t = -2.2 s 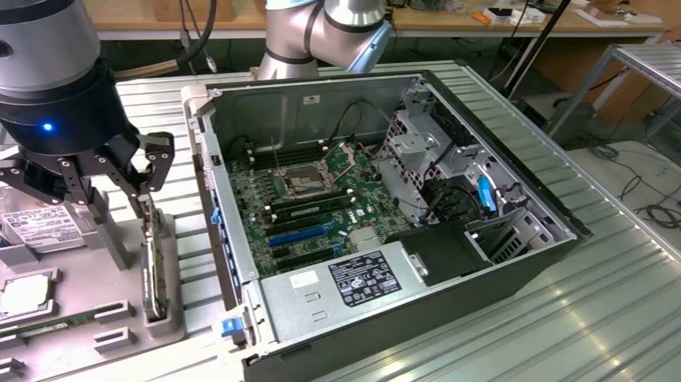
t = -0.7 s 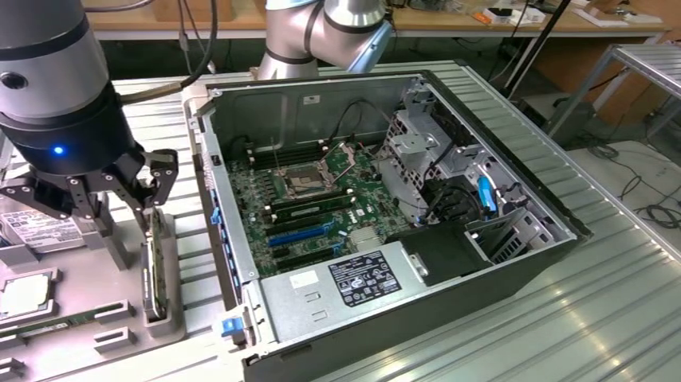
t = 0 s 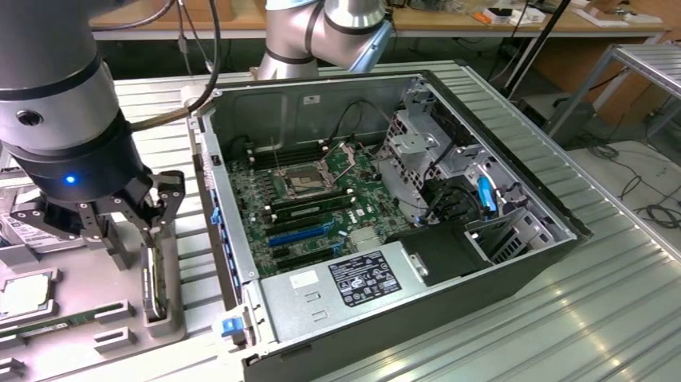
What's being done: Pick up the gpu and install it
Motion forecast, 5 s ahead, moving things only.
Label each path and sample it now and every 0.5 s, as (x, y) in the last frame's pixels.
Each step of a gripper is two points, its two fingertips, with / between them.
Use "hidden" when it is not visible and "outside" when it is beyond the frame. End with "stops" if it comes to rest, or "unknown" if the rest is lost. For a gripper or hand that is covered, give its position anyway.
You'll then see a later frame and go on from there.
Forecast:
gripper: (151, 241)/(118, 247) (155, 247)/(123, 253) (159, 253)/(127, 259) (162, 258)/(131, 264) (165, 264)/(135, 270) (167, 268)/(137, 273) (167, 268)/(137, 274) (166, 268)/(137, 274) (166, 268)/(138, 274) (162, 269)/(142, 273) (160, 270)/(144, 273)

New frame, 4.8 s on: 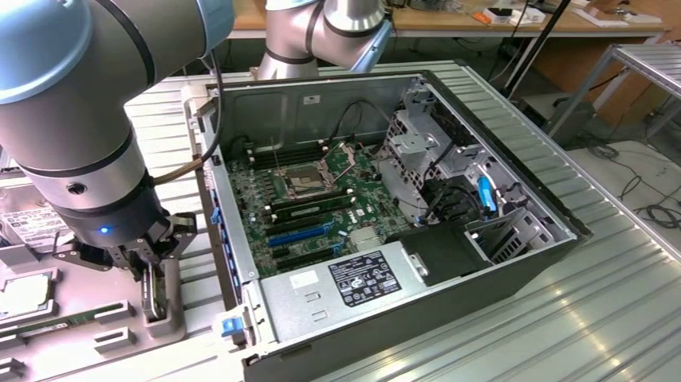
graphics card: (154, 268) (154, 268) (154, 268) (154, 268) (154, 268) (154, 268) (152, 266) (149, 263) (145, 256) (140, 249) (136, 242)
gripper: (160, 270)/(144, 273) (160, 270)/(144, 273) (160, 270)/(144, 273) (160, 270)/(144, 273) (160, 270)/(144, 273) (160, 270)/(144, 273) (159, 268)/(143, 271) (157, 264)/(141, 267) (154, 257)/(137, 260) (150, 249)/(133, 252) (145, 240)/(127, 243)

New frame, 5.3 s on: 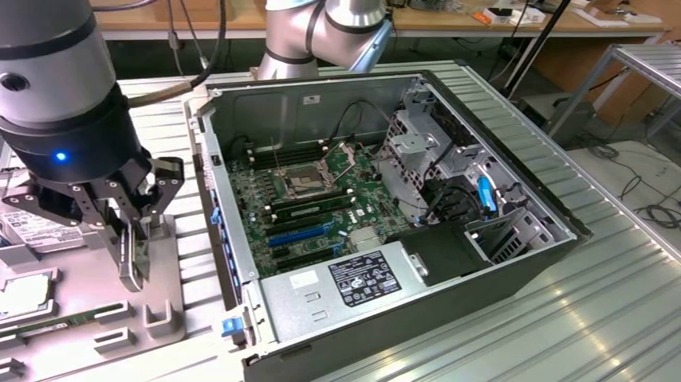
graphics card: (133, 238) (130, 232) (125, 223) (119, 210) (113, 196) (108, 185) (108, 184) (114, 183) (123, 181) (136, 178) (146, 176)
gripper: (141, 233)/(123, 236) (137, 224)/(118, 227) (133, 215)/(113, 218) (126, 200)/(105, 203) (121, 189)/(99, 191) (115, 176)/(92, 179) (114, 174)/(91, 177) (121, 173)/(98, 176) (130, 172)/(108, 174) (144, 170)/(123, 172) (152, 169)/(131, 171)

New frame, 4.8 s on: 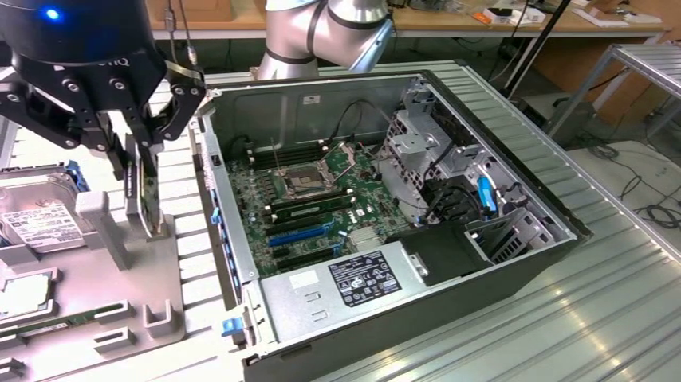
graphics card: (144, 176) (150, 175) (156, 174) (162, 172) (169, 171) (174, 171) (180, 170) (186, 169) (193, 168) (199, 167) (204, 165)
gripper: (150, 169)/(128, 171) (156, 168)/(135, 170) (164, 167)/(143, 169) (170, 166)/(149, 168) (176, 165)/(156, 167) (183, 164)/(163, 166) (188, 163)/(168, 166) (194, 163)/(174, 165) (201, 162)/(182, 164) (205, 161)/(186, 163) (212, 160)/(193, 162)

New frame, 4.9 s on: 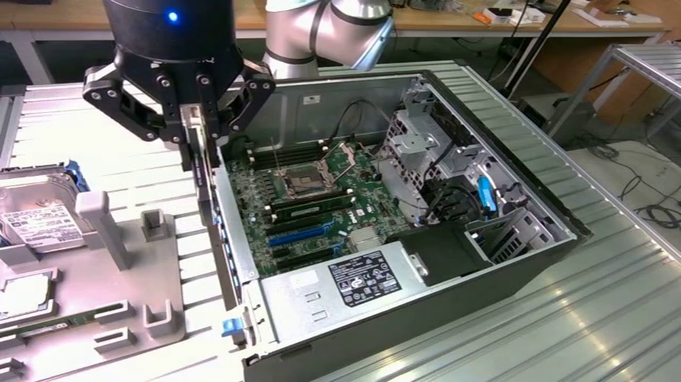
graphics card: (203, 166) (209, 165) (215, 164) (220, 163) (226, 162) (234, 161) (246, 160) (258, 158) (267, 157) (276, 156) (284, 155)
gripper: (211, 160)/(192, 163) (217, 159)/(198, 162) (223, 158)/(204, 161) (229, 158)/(210, 160) (234, 157)/(216, 159) (242, 156)/(224, 158) (250, 154)/(233, 157) (263, 153)/(246, 155) (271, 151)/(254, 154) (278, 150)/(261, 153) (284, 150)/(268, 152)

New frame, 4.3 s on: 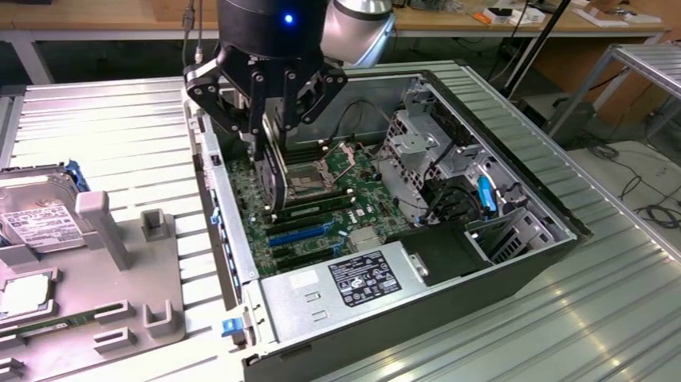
graphics card: (272, 156) (281, 155) (289, 155) (297, 154) (306, 152) (317, 152) (334, 149) (342, 149) (342, 149) (344, 148) (349, 148)
gripper: (276, 151)/(259, 153) (282, 150)/(266, 152) (288, 149)/(272, 151) (297, 148)/(282, 150) (307, 146)/(292, 149) (319, 144)/(304, 147) (335, 142)/(320, 144) (342, 141)/(328, 143) stops

